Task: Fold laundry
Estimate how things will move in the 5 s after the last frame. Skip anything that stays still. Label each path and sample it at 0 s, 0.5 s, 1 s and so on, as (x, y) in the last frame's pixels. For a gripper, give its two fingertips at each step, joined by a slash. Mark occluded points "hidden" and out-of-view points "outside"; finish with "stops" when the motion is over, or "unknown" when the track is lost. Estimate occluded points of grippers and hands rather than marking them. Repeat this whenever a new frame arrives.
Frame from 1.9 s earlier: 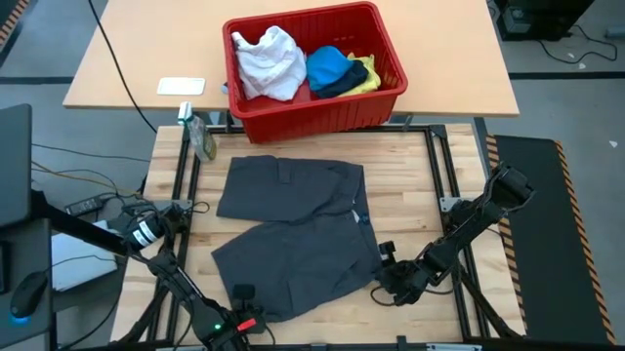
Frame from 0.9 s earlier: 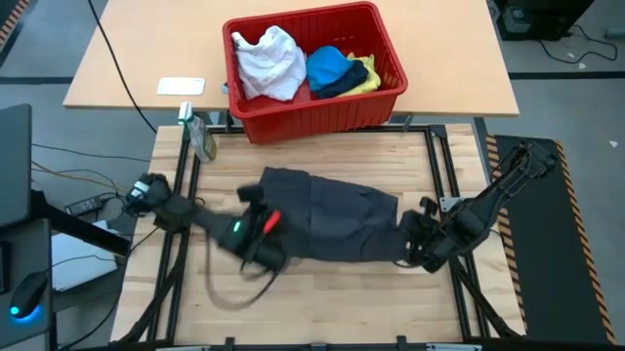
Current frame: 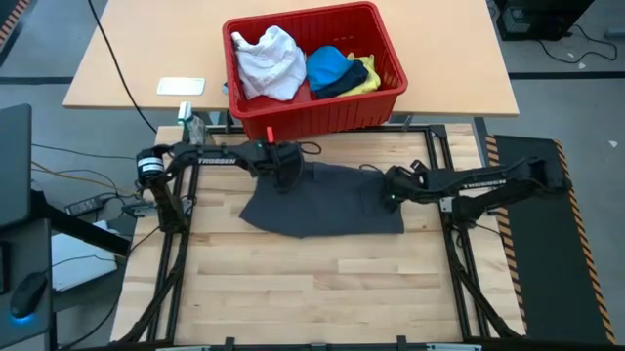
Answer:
dark gray shorts: (323, 199) (323, 194) (323, 194) (316, 214) (312, 221) (322, 240) (323, 243) (326, 238) stops
robot's left gripper: (278, 162)/(280, 165) (268, 150)/(275, 161) (297, 189)/(301, 199) (266, 211)/(271, 220) (276, 210)/(280, 220) (271, 219)/(274, 230) (284, 216)/(287, 227) (283, 227)/(286, 238) (271, 224)/(277, 234) (248, 220)/(261, 230) (257, 202)/(275, 212)
robot's right gripper: (392, 183)/(393, 182) (386, 168)/(395, 162) (377, 196)/(383, 190) (370, 250)/(372, 245) (357, 220)/(360, 214) (364, 250)/(365, 247) (327, 205)/(327, 202) (323, 196)/(323, 196) (338, 205)/(339, 203) (344, 203)/(351, 191) (342, 189)/(353, 176)

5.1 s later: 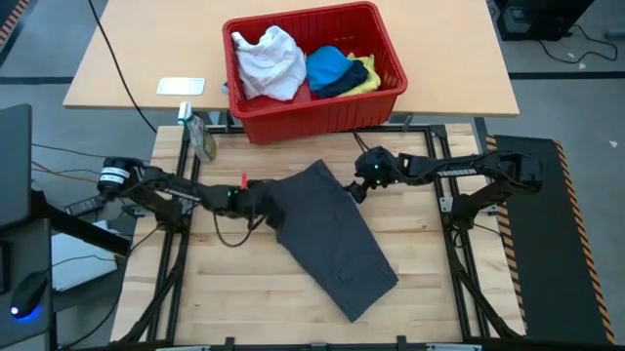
dark gray shorts: (328, 237) (332, 236) (333, 236) (334, 237) (334, 236) (333, 234) (324, 187) (327, 216) (337, 224) (333, 164) (334, 205)
robot's left gripper: (262, 200)/(279, 210) (277, 199)/(291, 207) (272, 197)/(286, 204) (286, 201)/(299, 207) (294, 206)/(297, 208) (296, 213)/(296, 214) (281, 178)/(281, 179) (309, 260)/(308, 261) (310, 231)/(310, 232) (303, 158)/(303, 159) (308, 236)/(308, 237)
robot's right gripper: (344, 190)/(354, 177) (353, 194)/(362, 180) (344, 183)/(354, 171) (334, 192)/(342, 182) (330, 207)/(332, 204) (331, 201)/(331, 200) (349, 159)/(350, 156) (350, 226)/(350, 224) (354, 207)/(354, 205) (340, 144)/(341, 142) (354, 218)/(355, 216)

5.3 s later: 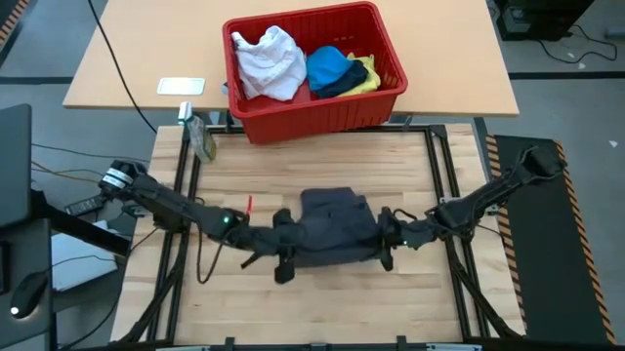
dark gray shorts: (334, 229) (339, 202) (337, 193) (320, 200) (301, 210) (281, 220) (275, 223) (273, 225) (271, 226) (248, 243) (230, 263)
robot's left gripper: (311, 248)/(311, 249) (313, 184)/(314, 185) (314, 178)/(317, 182) (311, 163)/(316, 171) (329, 209)/(331, 219) (281, 231)/(284, 241) (247, 244)/(253, 254) (288, 218)/(292, 225) (297, 211)/(300, 218) (267, 230)/(271, 236) (252, 254)/(256, 259)
robot's right gripper: (357, 241)/(357, 239) (363, 193)/(366, 191) (369, 186)/(377, 180) (372, 176)/(382, 169) (372, 176)/(382, 170) (371, 191)/(378, 183) (366, 192)/(374, 183) (358, 200)/(363, 190) (357, 200)/(361, 192) (356, 203)/(360, 196) (355, 204)/(358, 197)

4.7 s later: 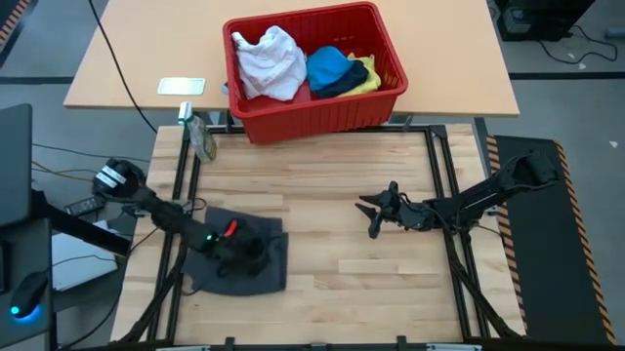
dark gray shorts: (236, 252) (230, 263) (228, 270) (224, 279) stops
robot's left gripper: (260, 244)/(263, 249) (257, 252)/(260, 258) (270, 237)/(273, 243) (259, 252)/(262, 257) (262, 246)/(265, 252) (268, 213)/(272, 219) (283, 144)/(287, 150) (290, 109)/(294, 114) (288, 143)/(291, 148) (287, 147)/(289, 153) (285, 152)/(287, 158)
robot's right gripper: (355, 204)/(359, 197) (354, 203)/(357, 196) (353, 200)/(357, 193) (354, 201)/(357, 194) (354, 197)/(357, 191) (353, 198)/(356, 191) (355, 190)/(359, 183) (344, 170)/(348, 164) (337, 172)/(341, 166) (347, 100)/(354, 93) (340, 66)/(352, 54)

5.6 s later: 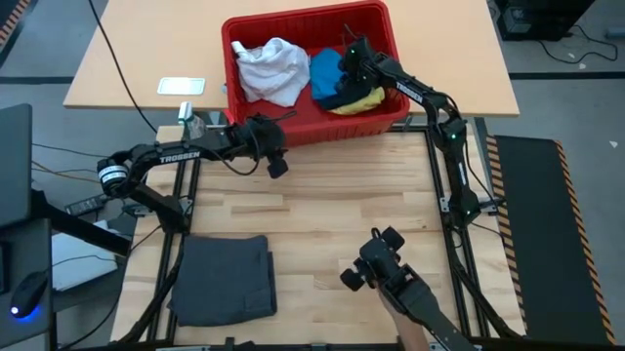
bright blue cloth: (330, 73) (320, 92) (310, 111) (315, 154) (325, 199) (324, 213) (317, 208) (309, 194) (310, 192) (311, 180) (311, 169)
robot's left gripper: (284, 148)/(287, 154) (284, 131)/(289, 137) (295, 119)/(305, 132) (304, 145)/(307, 150) (316, 209)/(316, 210) (322, 235)/(322, 236) (301, 203)/(308, 211) (276, 200)/(285, 213) (301, 224)/(304, 236) (308, 182)/(313, 194) (328, 213)/(327, 226)
robot's right gripper: (344, 80)/(351, 74) (333, 77)/(333, 76) (308, 113)/(308, 113) (305, 156)/(305, 154) (323, 186)/(323, 181) (342, 225)/(340, 219) (342, 209)/(343, 204) stops

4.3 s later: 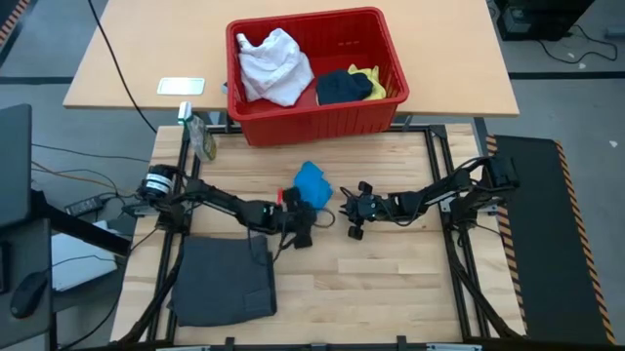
bright blue cloth: (311, 187) (311, 169) (311, 169) (306, 162) (305, 158) (312, 172) (322, 195) (324, 203) (319, 197) (318, 197) (320, 203)
robot's left gripper: (311, 206)/(314, 218) (315, 193)/(319, 205) (326, 205)/(326, 216) (311, 179)/(312, 189) (318, 171)/(320, 181) (300, 154)/(307, 162) (321, 185)/(321, 186) (317, 174)/(318, 175) (316, 179)/(318, 186) (312, 226)/(314, 234) (307, 235)/(309, 243)
robot's right gripper: (340, 212)/(341, 207) (342, 212)/(343, 208) (341, 212)/(343, 208) (339, 212)/(340, 208) (338, 213)/(339, 209) (334, 216)/(335, 211) (334, 196)/(336, 192) (351, 181)/(355, 176) (342, 212)/(342, 206) (340, 231)/(339, 222) (337, 228)/(337, 225)

